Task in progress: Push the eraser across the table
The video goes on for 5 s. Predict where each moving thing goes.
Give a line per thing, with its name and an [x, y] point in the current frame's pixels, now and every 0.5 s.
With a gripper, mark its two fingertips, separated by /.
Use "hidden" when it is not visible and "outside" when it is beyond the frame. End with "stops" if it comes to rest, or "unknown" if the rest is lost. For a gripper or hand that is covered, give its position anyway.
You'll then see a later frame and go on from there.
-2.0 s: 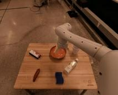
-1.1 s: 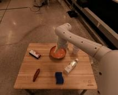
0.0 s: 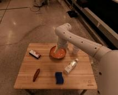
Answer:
robot's right gripper: [67, 52]/[55, 54] [67, 52]/[55, 54] [59, 51]/[49, 53] [49, 51]/[46, 52] [40, 51]/[40, 51] [35, 50]/[34, 50] [33, 49]/[32, 49] [33, 48]/[33, 49] [33, 48]/[33, 48] [32, 47]/[31, 48] [32, 48]/[31, 48]

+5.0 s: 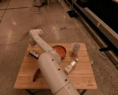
robot's right gripper: [32, 48]/[31, 48] [31, 48]/[30, 48] [30, 50]/[29, 51] [30, 51]/[30, 51] [33, 50]/[32, 50] [33, 50]/[33, 50] [34, 50]/[33, 50] [33, 50]/[33, 50] [32, 51]/[31, 51] [31, 50]/[31, 51] [31, 49]/[31, 50]

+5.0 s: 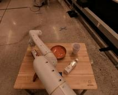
black eraser with white label: [36, 55] [36, 55] [36, 55] [36, 56] [37, 57] [38, 57] [39, 58] [40, 60] [42, 62] [44, 65] [45, 68]
robot's right gripper: [31, 49]/[31, 50] [31, 50]/[31, 50] [32, 50]/[31, 50] [33, 50]/[32, 51] [33, 51]/[33, 52] [34, 52]/[34, 52] [36, 53]/[35, 53] [37, 55]/[36, 55] [39, 57]/[38, 57] [42, 59]/[41, 59] [45, 60]/[44, 61]

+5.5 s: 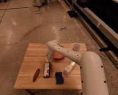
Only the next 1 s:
black eraser with white label: [47, 70] [47, 73] [46, 75]
robot's right gripper: [48, 62]/[47, 63] [48, 65]/[48, 66] [49, 67]/[48, 68]

